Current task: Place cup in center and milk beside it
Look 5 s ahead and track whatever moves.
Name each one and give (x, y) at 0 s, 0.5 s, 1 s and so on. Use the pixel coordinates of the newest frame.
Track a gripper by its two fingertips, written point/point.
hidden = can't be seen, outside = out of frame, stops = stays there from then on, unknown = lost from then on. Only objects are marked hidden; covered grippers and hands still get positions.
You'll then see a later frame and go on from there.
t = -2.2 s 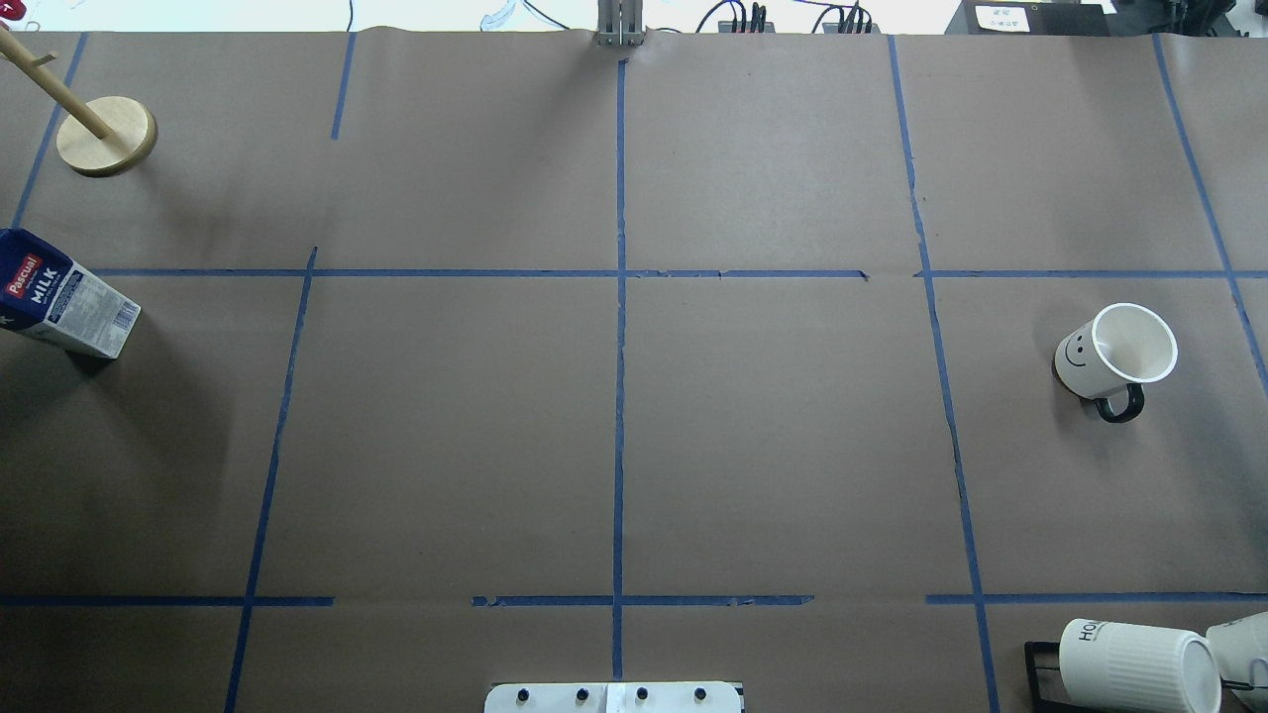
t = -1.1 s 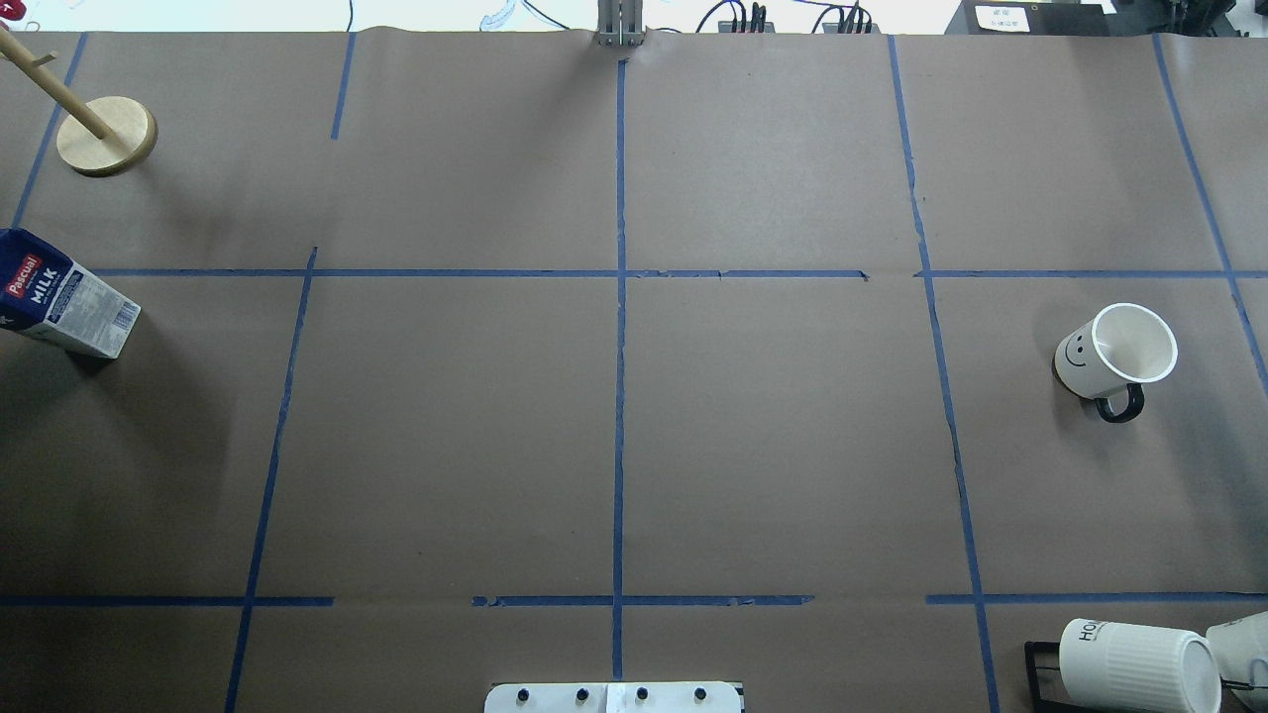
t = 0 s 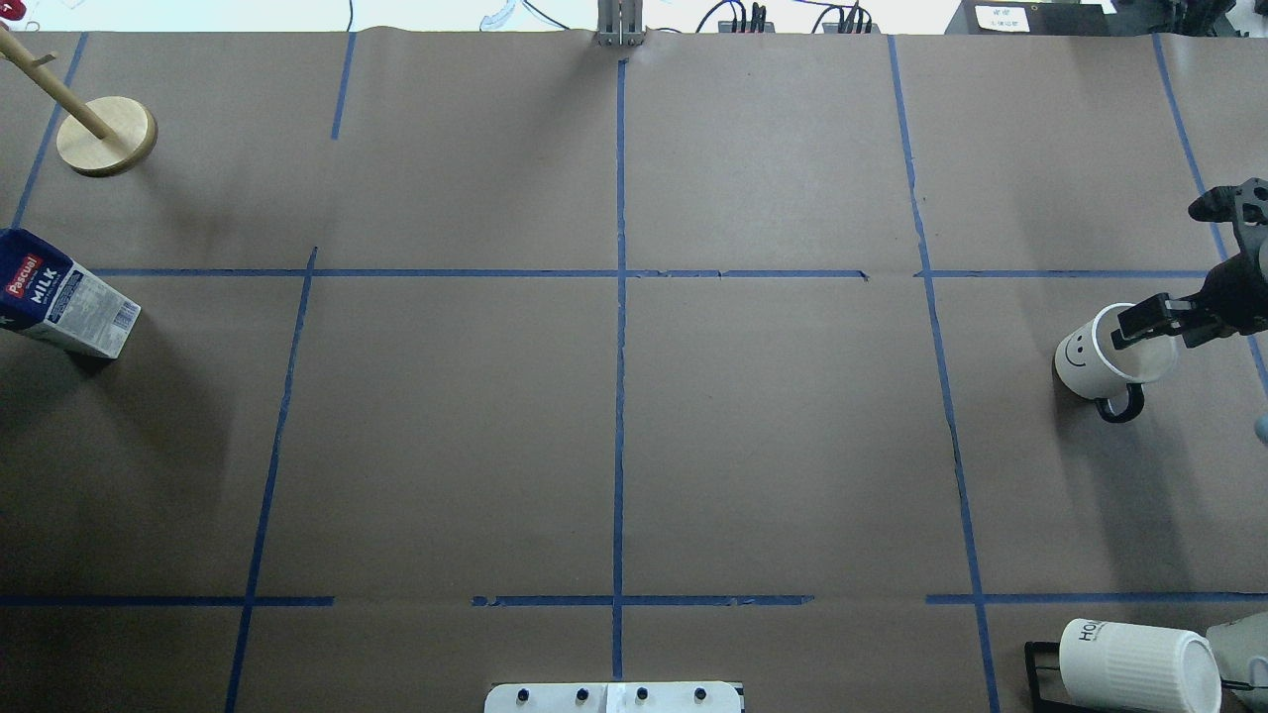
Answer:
white mug with black handle: (1113, 356) (1100, 350) (953, 307) (738, 284) (651, 293) (649, 304) stops
blue and white milk carton: (61, 295) (61, 295) (61, 295) (61, 295) (61, 295) (61, 295) (61, 295) (61, 295) (61, 295) (125, 273) (229, 237)
robot's left gripper: outside outside outside outside outside outside outside outside/(16, 212) outside/(50, 239) (8, 268)/(75, 275) (69, 236)/(99, 239)
robot's right gripper: (1121, 340)/(1189, 339) (1125, 353)/(1159, 352) (999, 290)/(1004, 290) (745, 278)/(750, 279) (690, 296)/(695, 297) (669, 305)/(702, 312) (791, 200)/(864, 222) (984, 180)/(1056, 195) (999, 183)/(1071, 196) stops

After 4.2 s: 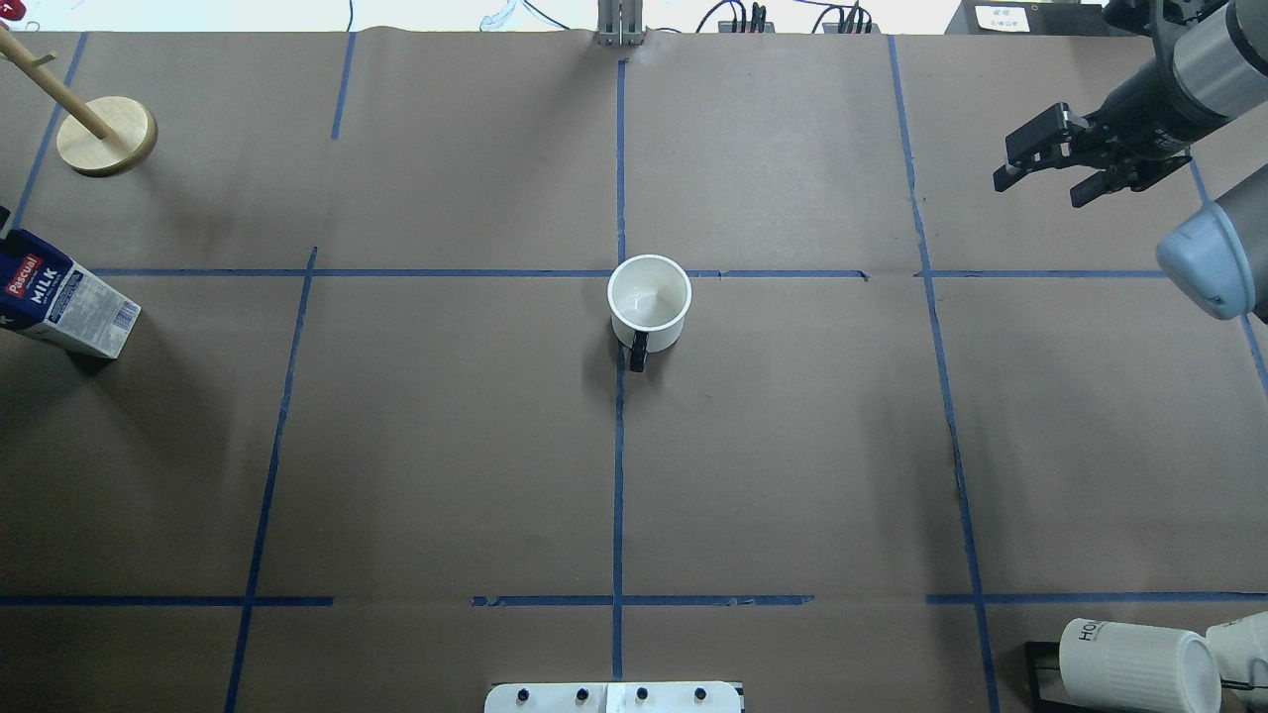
blue and white milk carton: (61, 295) (165, 259) (269, 223) (363, 212) (447, 229) (531, 246) (580, 255) stops
robot's left gripper: outside/(60, 257) (21, 270)/(78, 276) (138, 195)/(169, 195) (439, 181)/(472, 179) (563, 225)/(597, 221) (572, 240)/(606, 236) (547, 224)/(624, 217) (443, 142)/(530, 131) (198, 104)/(285, 114) outside outside
robot's right gripper: (999, 184)/(1072, 198) (1000, 187)/(1073, 201) (1002, 186)/(1075, 200) (1007, 183)/(1080, 197) (1006, 183)/(1079, 197) (1005, 183)/(1078, 197) (1007, 181)/(1080, 195) (1070, 143)/(1144, 160) (1233, 109)/outside outside outside

